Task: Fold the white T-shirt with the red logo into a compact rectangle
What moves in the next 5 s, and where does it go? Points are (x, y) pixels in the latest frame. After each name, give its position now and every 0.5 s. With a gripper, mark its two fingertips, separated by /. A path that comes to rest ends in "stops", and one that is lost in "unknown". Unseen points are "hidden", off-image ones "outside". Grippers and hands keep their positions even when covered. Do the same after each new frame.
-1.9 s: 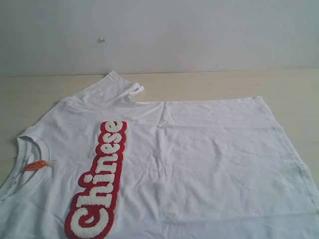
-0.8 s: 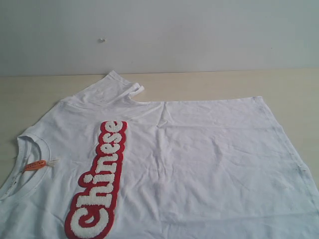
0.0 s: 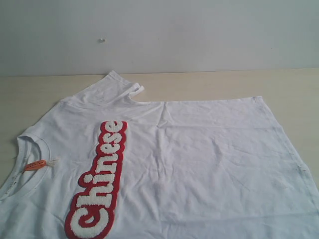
robot's left gripper: outside outside outside outside outside (1, 63)/(1, 64) (34, 114)/(34, 115) (40, 144)/(37, 154) (51, 135)/(41, 172) (38, 128)/(20, 171) (36, 137)/(13, 177)
robot's right gripper: outside outside outside outside outside (317, 35)/(317, 35) (282, 121)/(282, 121) (262, 152)/(261, 150) (265, 171)/(252, 129) (273, 163)/(257, 120) (276, 165)/(260, 125)

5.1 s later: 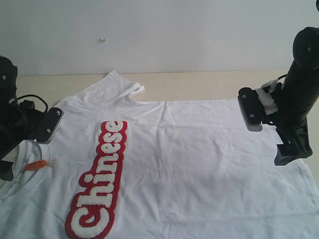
white T-shirt with red logo: (158, 168) (158, 168) (158, 168) (158, 168) (158, 168) (158, 168) (159, 167) (159, 167) (160, 165) (160, 164) (160, 161)
robot's left gripper: (33, 139)/(10, 179) (40, 149)/(17, 187) (43, 154)/(21, 192) (43, 154)/(21, 192) (43, 154)/(22, 192) (44, 154)/(23, 192) (44, 154)/(24, 192) (47, 153)/(28, 191) (47, 153)/(28, 191) (39, 167)/(38, 170) (36, 154)/(36, 157)
robot's right gripper: (277, 164)/(261, 125) (271, 164)/(256, 125) (269, 165)/(254, 125) (282, 185)/(263, 147) (291, 187)/(276, 150) (277, 187)/(268, 150) (287, 187)/(277, 153) (282, 184)/(280, 151) (289, 178)/(281, 149) (284, 159)/(284, 158) (282, 142)/(282, 141)

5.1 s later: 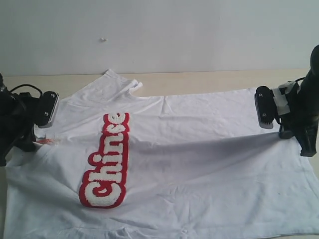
white T-shirt with red logo: (159, 160) (143, 146) (139, 125) (137, 112) (129, 137) (130, 147) (130, 143) (123, 144) (117, 144) (107, 139) (100, 134)
robot's left gripper: (34, 148)/(33, 151) (8, 114)/(7, 117) outside outside outside outside (5, 89)/(6, 91) (28, 87)/(30, 89) (30, 91)/(35, 95) (5, 56)/(39, 81) outside/(21, 81)
robot's right gripper: (282, 137)/(282, 136) (294, 101)/(294, 100) (311, 66)/(311, 65) outside outside outside (279, 87)/(279, 86) (260, 97)/(262, 90) (258, 97)/(260, 91) (260, 101)/(261, 97) (252, 103)/(253, 101)

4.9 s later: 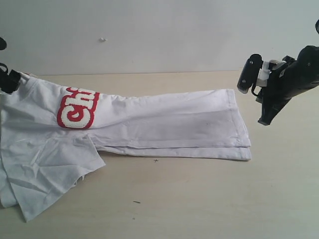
white T-shirt with red logo: (100, 134) (100, 134) (100, 134) (103, 134) (107, 135) (107, 135) (107, 134) (111, 132) (111, 131) (113, 131) (120, 128)
robot's left gripper: outside/(19, 78) outside/(25, 90) outside/(22, 85) outside outside/(23, 109) outside/(34, 146) (16, 193)/(47, 161) (45, 187)/(63, 151) (53, 181)/(63, 159) (62, 170)/(62, 169) (62, 161)/(63, 160)
robot's right gripper: (257, 102)/(259, 99) (225, 113)/(225, 113) (221, 129)/(221, 129) (226, 128)/(226, 127) (228, 125)/(228, 125) (229, 108)/(229, 108) stops

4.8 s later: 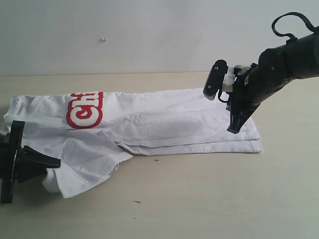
white T-shirt with red logo: (115, 131) (127, 124) (130, 120) (128, 119) (127, 119) stops
robot's left gripper: (63, 166)/(63, 165) (55, 119)/(55, 117) (44, 98)/(44, 97) (41, 108)/(41, 107) (39, 106)/(43, 89) (38, 88)/(38, 87) (26, 96)/(32, 70) (24, 103)/(24, 103) (24, 121)/(24, 121) (56, 100)/(56, 100) (27, 93)/(34, 83)

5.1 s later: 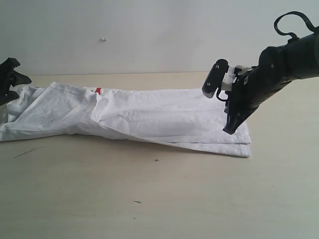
white T-shirt with red logo: (126, 118) (126, 118) (126, 124) (131, 134) (135, 144) (139, 151) (139, 151) (141, 152) (147, 150) (148, 142) (149, 135)
robot's left gripper: (19, 95)/(31, 80) (44, 114)/(44, 114) (34, 147)/(34, 147) (24, 181)/(24, 180) (6, 138)/(23, 130) outside/(4, 134) outside/(7, 139) (24, 163)/(35, 147) (32, 148)/(34, 146) (7, 74)/(9, 72) (122, 78)/(126, 76)
robot's right gripper: (227, 112)/(227, 112) (224, 127)/(224, 127) (227, 138)/(227, 137) (246, 162)/(246, 162) (240, 136)/(240, 136) (238, 131)/(238, 131) (238, 122)/(238, 122) (237, 121)/(237, 121) (236, 119)/(236, 119) (236, 118)/(236, 118) (231, 118)/(231, 118)

